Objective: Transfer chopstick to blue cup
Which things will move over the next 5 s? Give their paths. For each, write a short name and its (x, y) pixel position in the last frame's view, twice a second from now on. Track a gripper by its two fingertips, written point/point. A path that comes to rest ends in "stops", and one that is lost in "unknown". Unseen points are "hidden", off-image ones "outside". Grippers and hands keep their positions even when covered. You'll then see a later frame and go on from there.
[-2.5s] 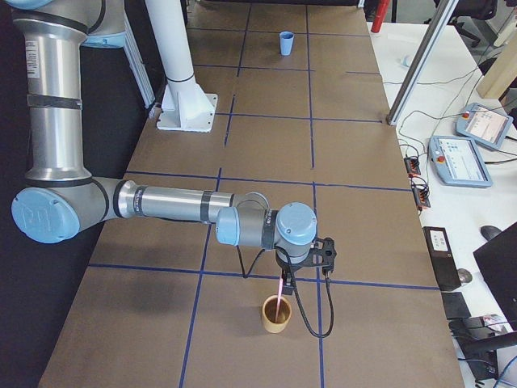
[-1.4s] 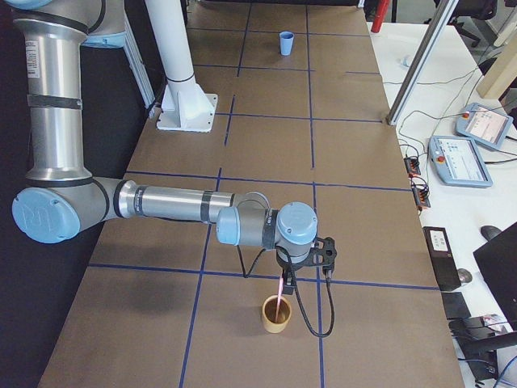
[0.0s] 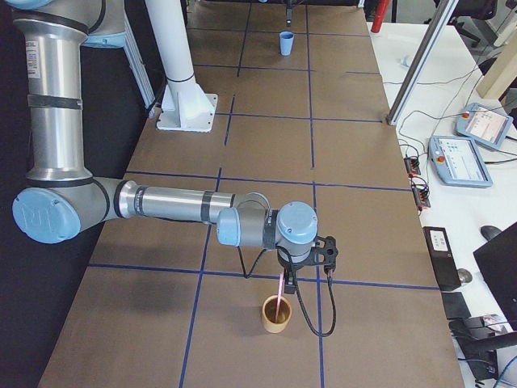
blue cup: (286, 43) (286, 43) (286, 43) (286, 42) (287, 41) (289, 44) (286, 70) (284, 83) (283, 96) (281, 106) (281, 106)
robot's left gripper: (287, 21)/(287, 28) (286, 28)/(285, 34) (285, 32)/(284, 39) (286, 36)/(286, 39) (286, 36)/(286, 37) (289, 32)/(290, 33) (283, 63)/(284, 63) (283, 91)/(283, 91) (279, 99)/(279, 100) (277, 92)/(281, 100) (281, 63)/(286, 72)
robot's right gripper: (291, 255)/(289, 285) (291, 255)/(289, 285) (291, 255)/(289, 285) (292, 255)/(290, 284) (293, 249)/(292, 279) (294, 245)/(293, 275) (293, 245)/(292, 275) (294, 244)/(293, 274) (294, 243)/(294, 273) (295, 243)/(295, 273) (293, 246)/(292, 276)

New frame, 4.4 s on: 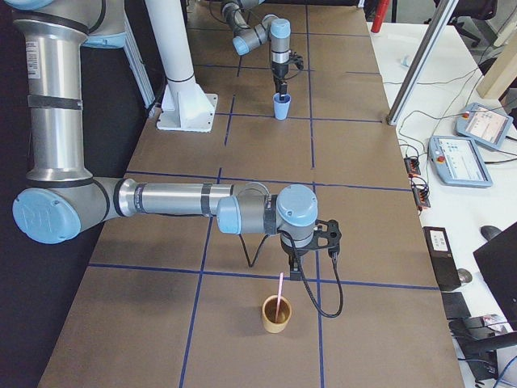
robot's left gripper: (277, 94)/(281, 101) (281, 68)/(286, 77) (281, 49)/(286, 57) (279, 46)/(284, 53) (279, 45)/(284, 53) (279, 45)/(284, 53) (279, 43)/(284, 51) (280, 41)/(285, 49) (282, 35)/(286, 41) stops
robot's right gripper: (295, 243)/(295, 273) (294, 245)/(293, 275) (286, 255)/(284, 285) (283, 265)/(279, 295) (284, 266)/(278, 296) (288, 265)/(277, 293) (295, 265)/(276, 288) (297, 268)/(274, 287) (299, 272)/(273, 287) (308, 276)/(282, 290) (308, 277)/(281, 291)

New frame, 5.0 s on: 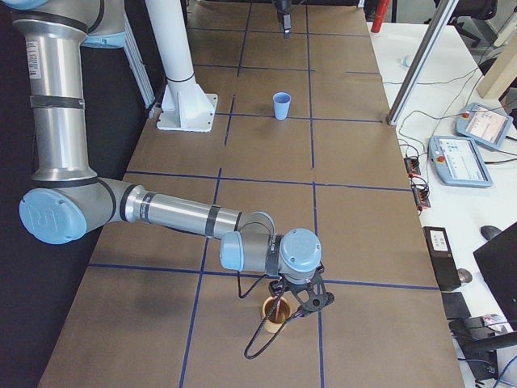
pink chopstick: (279, 299) (279, 299) (279, 299) (279, 300) (283, 301) (287, 301) (290, 300) (293, 299) (288, 284) (284, 269) (285, 227)
tan wooden cup: (276, 314) (276, 314) (276, 314) (276, 314) (283, 316) (287, 317) (290, 318) stops
robot's right gripper: (309, 277)/(282, 291) (298, 274)/(271, 287) (293, 273)/(266, 286) (292, 277)/(268, 287) (289, 281)/(273, 287) (283, 281)/(280, 283) (283, 278)/(280, 279) (286, 277)/(284, 278) (281, 272)/(279, 273) (277, 244)/(274, 245) (281, 197)/(278, 198)

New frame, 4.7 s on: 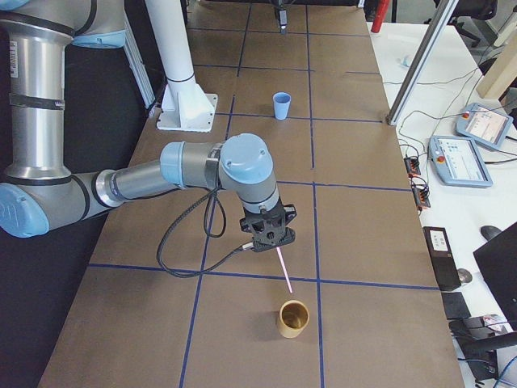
pink chopstick: (282, 264) (287, 204) (291, 144) (296, 84) (287, 78) (278, 75) (276, 85) (275, 95) stops
robot's left gripper: (279, 29)/(282, 36) (278, 29)/(281, 35) (280, 22)/(283, 29) (284, 10)/(284, 18) (285, 1)/(284, 10) outside/(284, 9) outside/(283, 9) (284, 0)/(283, 9) outside/(282, 8) outside/(286, 0) outside
robot's right gripper: (275, 232)/(272, 233) (296, 160)/(294, 161) (297, 92)/(295, 93) (287, 67)/(286, 68) (276, 53)/(275, 54) (268, 58)/(267, 59) (269, 63)/(268, 64) (273, 60)/(268, 67) (283, 66)/(274, 81) (302, 107)/(298, 125) (298, 161)/(301, 182)

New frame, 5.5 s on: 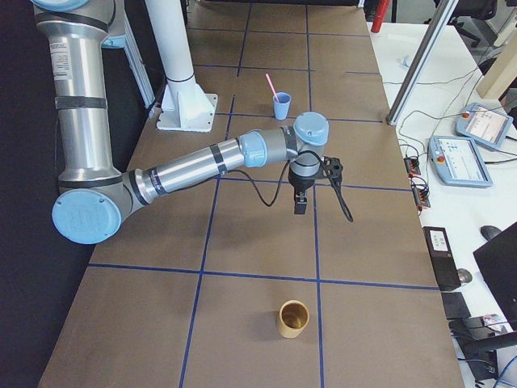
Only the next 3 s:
robot's right gripper: (296, 192)/(297, 216) (284, 221)/(284, 248) (269, 237)/(268, 265) (270, 251)/(271, 281) (277, 255)/(278, 285) (277, 250)/(276, 280) (277, 249)/(276, 279)

